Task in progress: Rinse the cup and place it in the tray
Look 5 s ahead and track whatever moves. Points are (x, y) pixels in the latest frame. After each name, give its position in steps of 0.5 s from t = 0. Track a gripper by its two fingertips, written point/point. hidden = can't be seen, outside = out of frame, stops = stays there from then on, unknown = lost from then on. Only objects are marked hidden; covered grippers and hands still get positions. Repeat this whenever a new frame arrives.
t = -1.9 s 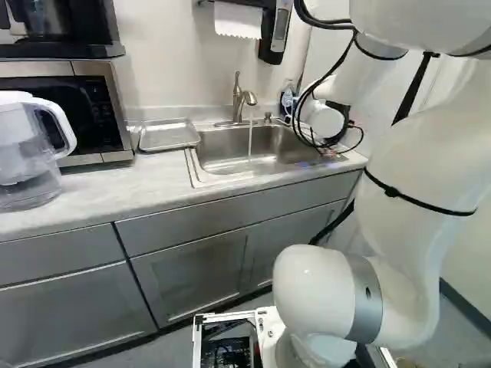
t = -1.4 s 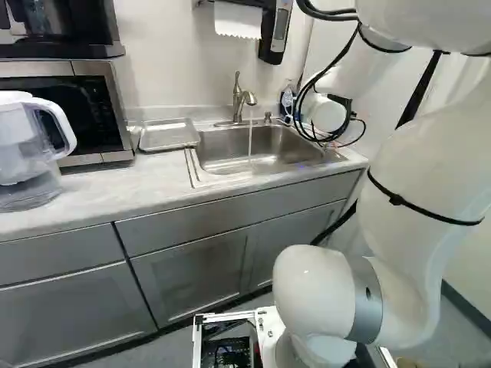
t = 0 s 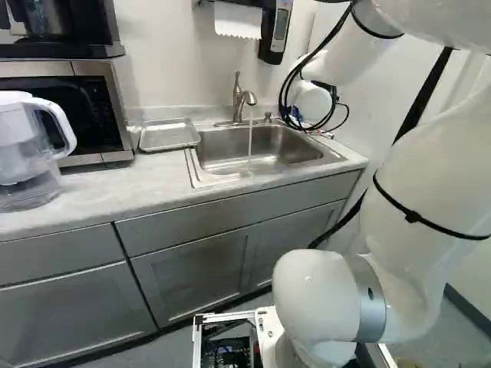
black cup: hidden hidden (304, 107) (299, 110) (293, 114) (284, 119) (276, 126) (269, 130) (257, 131) (252, 131) (250, 132)
robot gripper: (308, 90)/(307, 108) (302, 90)/(304, 108) (296, 98)/(311, 112) (289, 104)/(308, 113) (282, 111)/(303, 115) (274, 119)/(295, 118) (265, 124)/(287, 124) (258, 129)/(279, 128) (246, 130)/(268, 129) (241, 130)/(262, 129) (240, 132)/(261, 130)

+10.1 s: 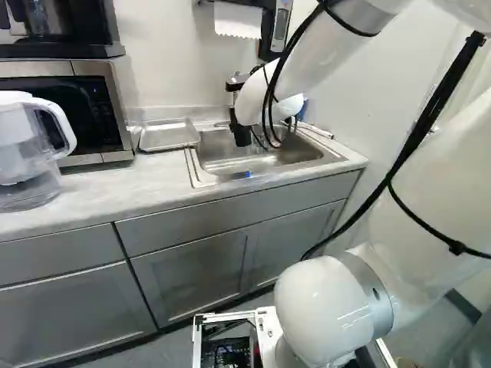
black cup: (241, 125) (230, 121) (219, 117) (219, 110) (219, 98) stops
robot gripper: (231, 126)/(252, 124) (220, 122)/(242, 120) (209, 118)/(231, 116) (209, 110)/(231, 107) (209, 97)/(231, 96) (209, 95)/(231, 96) (209, 93)/(231, 97) (210, 90)/(230, 99) (211, 87)/(229, 102) (213, 84)/(226, 103) (215, 83)/(222, 105)

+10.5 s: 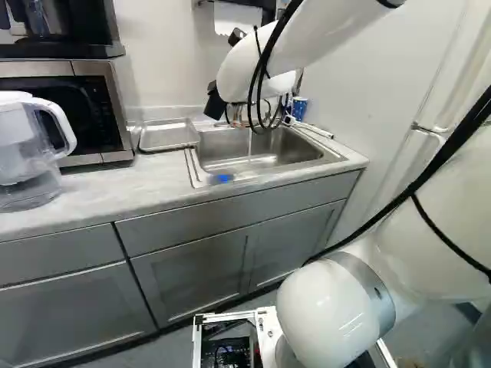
black cup: (220, 98) (220, 97) (220, 98) (217, 97) (204, 92) (189, 89) (179, 93) (175, 102) (176, 112) (176, 119) (174, 121)
robot gripper: (210, 88)/(230, 100) (209, 92)/(231, 97) (209, 95)/(231, 96) (207, 96)/(228, 95) (194, 91)/(216, 90) (179, 90)/(201, 89) (167, 94)/(190, 92) (164, 103)/(187, 102) (165, 113)/(187, 111) (163, 120)/(191, 117) (158, 122)/(196, 118)

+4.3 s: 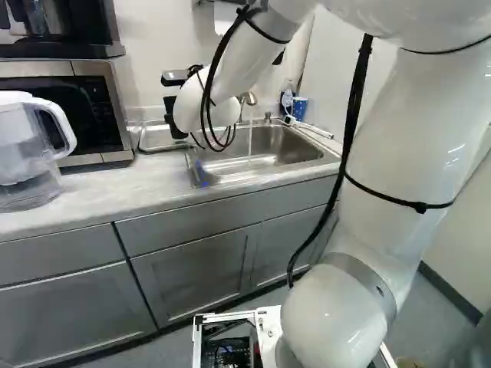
robot gripper: (166, 118)/(188, 117) (158, 122)/(196, 118) (158, 122)/(196, 118) (157, 118)/(195, 114) (155, 110)/(194, 107) (154, 100)/(193, 97) (155, 90)/(194, 87) (167, 83)/(206, 82) (181, 78)/(220, 77) (194, 71)/(232, 71) (199, 64)/(237, 63)

